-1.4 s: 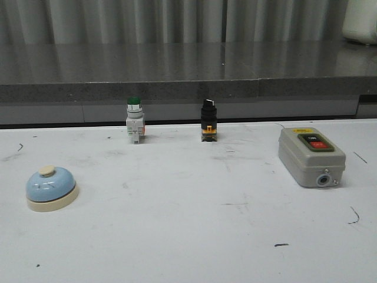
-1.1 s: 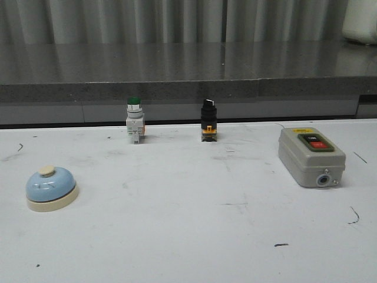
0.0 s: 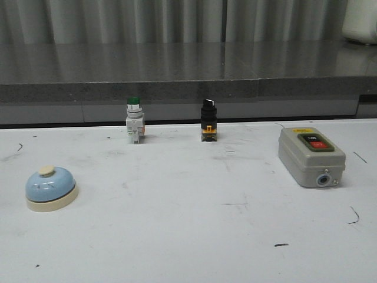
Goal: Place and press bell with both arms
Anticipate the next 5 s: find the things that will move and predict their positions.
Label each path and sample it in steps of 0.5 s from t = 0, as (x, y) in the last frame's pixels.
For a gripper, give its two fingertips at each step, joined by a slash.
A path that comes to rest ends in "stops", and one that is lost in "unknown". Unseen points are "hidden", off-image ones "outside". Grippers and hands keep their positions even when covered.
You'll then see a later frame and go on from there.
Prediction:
blue bell with cream base: (52, 189) (52, 189) (52, 189) (52, 189) (52, 189) (52, 189) (57, 184) (89, 165) (131, 170) (162, 173) (162, 173)
robot's left gripper: outside outside outside outside outside/(7, 120) (28, 172)/(67, 176) (34, 200)/(70, 205) (87, 170)/(114, 177) (161, 170)/(187, 179) (153, 172)/(186, 186) (115, 104)/(129, 106)

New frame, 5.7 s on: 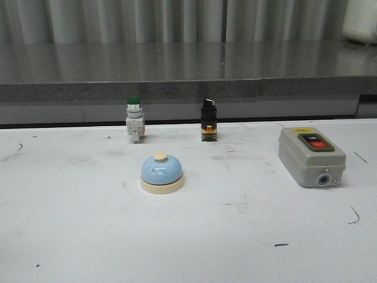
robot's right gripper: outside outside outside (355, 71)/(355, 71) (185, 107)/(185, 107) (156, 124)/(156, 124) (155, 147)/(155, 147) (151, 100)/(151, 100) (290, 51)/(290, 51) outside outside

